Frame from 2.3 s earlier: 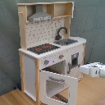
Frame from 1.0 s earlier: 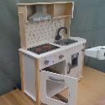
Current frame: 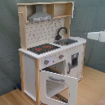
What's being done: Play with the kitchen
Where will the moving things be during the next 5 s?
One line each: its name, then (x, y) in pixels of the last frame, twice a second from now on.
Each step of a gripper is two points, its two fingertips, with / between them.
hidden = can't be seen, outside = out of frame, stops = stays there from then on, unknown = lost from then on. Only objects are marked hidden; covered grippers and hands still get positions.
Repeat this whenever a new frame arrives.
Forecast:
gripper: (86, 34)/(92, 34) (86, 28)/(93, 29) (85, 25)/(91, 27) (83, 22)/(89, 25) (82, 20)/(88, 24) (81, 18)/(86, 22) (80, 15)/(84, 20) (81, 11)/(84, 18) (83, 7)/(86, 15) (85, 6)/(87, 15) (85, 7)/(86, 16)

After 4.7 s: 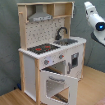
white toy microwave door: (73, 10) (73, 10) (73, 10) (73, 10) (72, 10) (69, 10) (67, 10) (65, 10) (64, 10) stops
gripper: (86, 6)/(87, 15) (85, 7)/(85, 16) (83, 6)/(83, 15) (80, 5)/(80, 14) (76, 6)/(76, 15) (70, 6)/(71, 14) (66, 5)/(67, 13) (60, 5)/(62, 14) (57, 5)/(58, 13) (61, 3)/(63, 11) (65, 3)/(67, 12)

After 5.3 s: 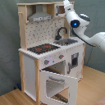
gripper: (67, 3)/(69, 12) (69, 4)/(71, 12) (70, 4)/(72, 13) (70, 5)/(73, 14) (70, 9)/(74, 16) (69, 15)/(74, 22) (69, 24)/(75, 30) (69, 36)/(75, 40) (69, 49)/(76, 51) (66, 63)/(72, 63) (61, 73)/(67, 71)

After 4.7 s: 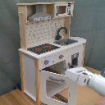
gripper: (64, 67)/(70, 66) (59, 74)/(65, 71) (54, 80)/(59, 76) (53, 87)/(59, 85) (54, 89)/(60, 88) (55, 91)/(60, 92) (56, 91)/(61, 94) (57, 89)/(62, 93) (60, 87)/(64, 93) (63, 85)/(67, 92) (66, 83)/(69, 91)

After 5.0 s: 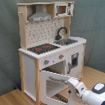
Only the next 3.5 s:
white toy oven door: (58, 90) (59, 90) (59, 87) (58, 85) (57, 84) (55, 83) (54, 81) (53, 81)
gripper: (66, 83)/(69, 91) (68, 80)/(71, 89) (71, 75)/(73, 84) (69, 72)/(71, 80) (65, 70)/(67, 78) (63, 68)/(65, 76) (61, 67)/(63, 74) (59, 66)/(62, 73)

